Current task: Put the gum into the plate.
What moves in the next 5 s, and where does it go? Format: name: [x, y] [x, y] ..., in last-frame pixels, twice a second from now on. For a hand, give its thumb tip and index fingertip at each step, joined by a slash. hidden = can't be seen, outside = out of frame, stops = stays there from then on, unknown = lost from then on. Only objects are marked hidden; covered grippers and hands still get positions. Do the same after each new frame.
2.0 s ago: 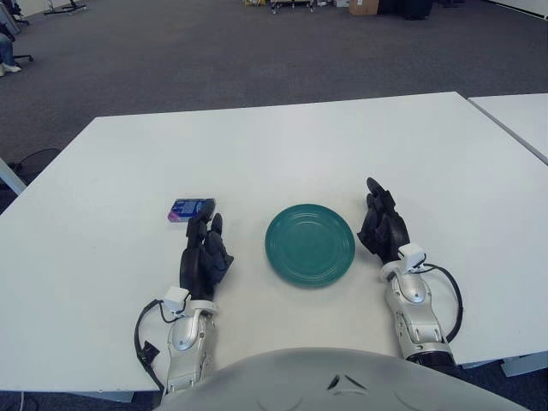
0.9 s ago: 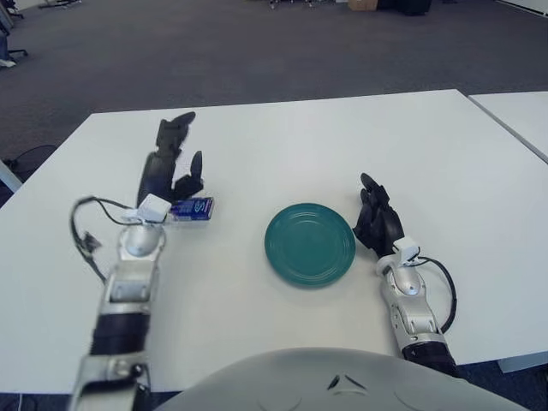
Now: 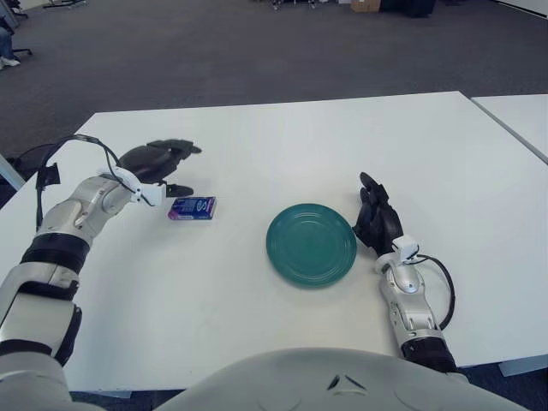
blue gum pack: [193, 208] [193, 208] [194, 207] [195, 206] hidden hidden hidden hidden hidden hidden [176, 200]
left robot hand: [193, 192]/[201, 151] [192, 218]/[205, 184] [202, 219]/[213, 187] [208, 217]/[218, 192] [207, 212]/[218, 194] [205, 206]/[218, 196] [202, 210]/[216, 199] [204, 209]/[218, 199] [209, 206]/[218, 199] [212, 207]/[212, 181] [211, 205]/[205, 167]

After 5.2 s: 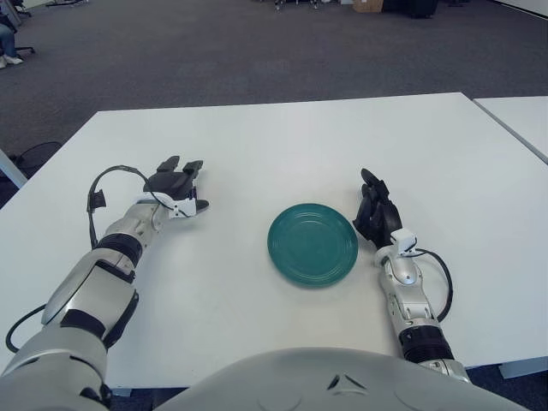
blue gum pack: [176, 200] [176, 200] [176, 200] [176, 200] [177, 200] [178, 198] [180, 195] [182, 196] [184, 197] [189, 187] [203, 158]
left robot hand: [209, 204]/[202, 162] [202, 199]/[193, 153] [183, 203]/[185, 161] [191, 217]/[187, 180] [193, 220]/[189, 183] [197, 213]/[190, 180] [200, 206]/[191, 178] [201, 209]/[196, 180] [200, 212]/[201, 182] [204, 202]/[207, 173] [218, 176]/[225, 145]

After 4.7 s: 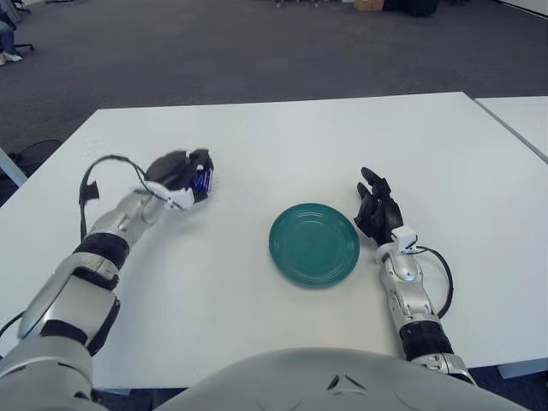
blue gum pack: [193, 181] [211, 142] [248, 156] [278, 194] [291, 223] [294, 238] [312, 252] [316, 253] [317, 251] stops
left robot hand: [206, 196]/[211, 167] [225, 163]/[234, 130] [257, 179]/[274, 148] [281, 218]/[306, 190] [290, 246]/[321, 222] [290, 261]/[322, 238] [304, 269]/[333, 234] [308, 260]/[336, 215] [307, 246]/[336, 192] [307, 233]/[336, 170] [288, 188]/[291, 132]
right robot hand: [359, 182]/[363, 167] [357, 182]/[362, 166] [357, 181]/[361, 166] [359, 180]/[365, 165] [359, 179]/[363, 164] [354, 198]/[360, 170] [343, 202]/[344, 182] [342, 197]/[342, 180] [344, 192]/[343, 176] [346, 188]/[345, 171] [346, 183]/[346, 167]

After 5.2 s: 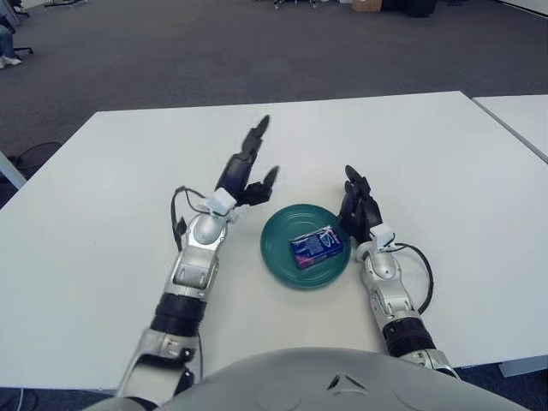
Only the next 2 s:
left robot hand: [278, 166]/[268, 116] [214, 196]/[203, 171] [200, 218]/[189, 201] [209, 214]/[202, 197] [217, 210]/[216, 194]
right robot hand: [347, 181]/[347, 165] [346, 182]/[347, 167] [351, 185]/[352, 169] [356, 187]/[358, 171] [361, 189]/[363, 174]

